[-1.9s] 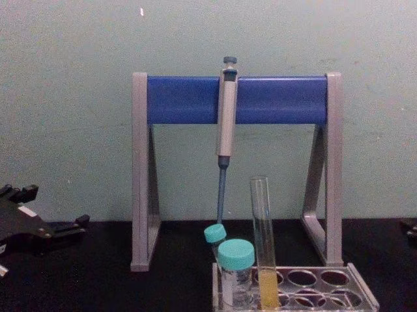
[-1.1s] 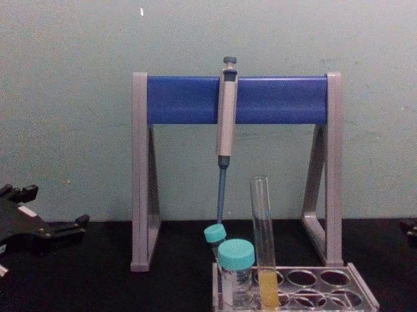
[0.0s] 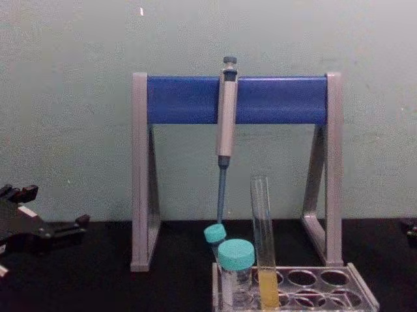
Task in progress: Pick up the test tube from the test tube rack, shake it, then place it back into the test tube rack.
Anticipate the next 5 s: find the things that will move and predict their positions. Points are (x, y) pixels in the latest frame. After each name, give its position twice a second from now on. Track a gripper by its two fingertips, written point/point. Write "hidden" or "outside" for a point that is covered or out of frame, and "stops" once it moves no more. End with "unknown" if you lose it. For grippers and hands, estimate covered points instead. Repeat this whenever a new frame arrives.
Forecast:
robot's right gripper: (406, 223)/outside (406, 223)/outside (411, 221)/outside outside (401, 259)/outside (320, 247)/(354, 215) (263, 231)/(300, 205) (243, 239)/(282, 212) (236, 241)/(275, 216) (235, 242)/(274, 217) (238, 239)/(270, 219)

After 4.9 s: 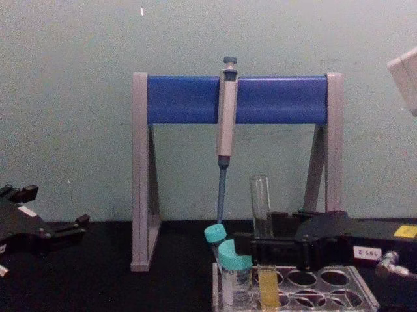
glass test tube with yellow liquid: (265, 247) (265, 247) (265, 247) (266, 240) (268, 218) (271, 165) (283, 135) (311, 123) (318, 135) (285, 140) (293, 144)
robot's right gripper: (237, 241)/(272, 218) (246, 234)/(264, 222) (252, 231)/(261, 225) (252, 231)/(261, 225) (256, 189)/(265, 184) (262, 123)/(271, 119) (270, 89)/(279, 85) (303, 88)/(313, 84) (321, 117)/(331, 114) (258, 92)/(268, 89) (280, 91)/(289, 88)

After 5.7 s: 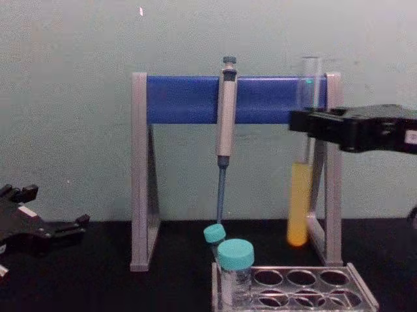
glass test tube with yellow liquid: (304, 151) (268, 122) (268, 126) (267, 131) (268, 134) (281, 129) (293, 123) (293, 122) (298, 154) (295, 179) (289, 193)
robot's right gripper: (293, 117)/(303, 114) (259, 91)/(269, 89) (296, 91)/(306, 89) (319, 116)/(330, 113) (254, 94)/(264, 91) (284, 95)/(295, 93) (285, 94)/(295, 92) (282, 90)/(292, 88) (286, 118)/(296, 114) (287, 148)/(296, 144) (278, 157)/(288, 153)

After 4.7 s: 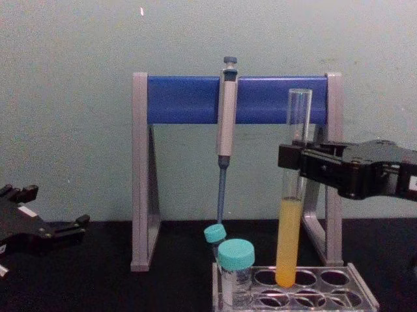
glass test tube with yellow liquid: (293, 187) (286, 199) (281, 211) (277, 227) (276, 236) (275, 242) (274, 248) (273, 252) (271, 250) stops
robot's right gripper: (283, 152)/(293, 148) (276, 164)/(285, 159) (270, 176)/(279, 171) (267, 197)/(276, 192) (265, 208)/(275, 203) (266, 217)/(275, 212) (264, 230)/(273, 225) (265, 237)/(274, 231) (265, 237)/(275, 231) (254, 243)/(280, 227) (247, 248)/(288, 223)

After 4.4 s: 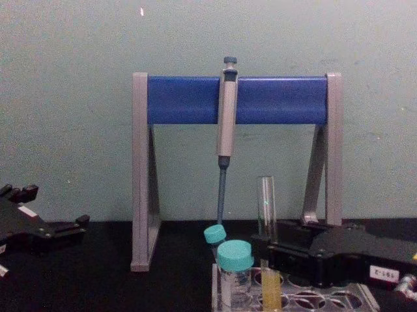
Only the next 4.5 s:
robot's right gripper: (256, 242)/(279, 228) (248, 247)/(287, 223) (252, 192)/(294, 171) (346, 140)/(401, 123) (381, 245)/outside (389, 267)/outside stops

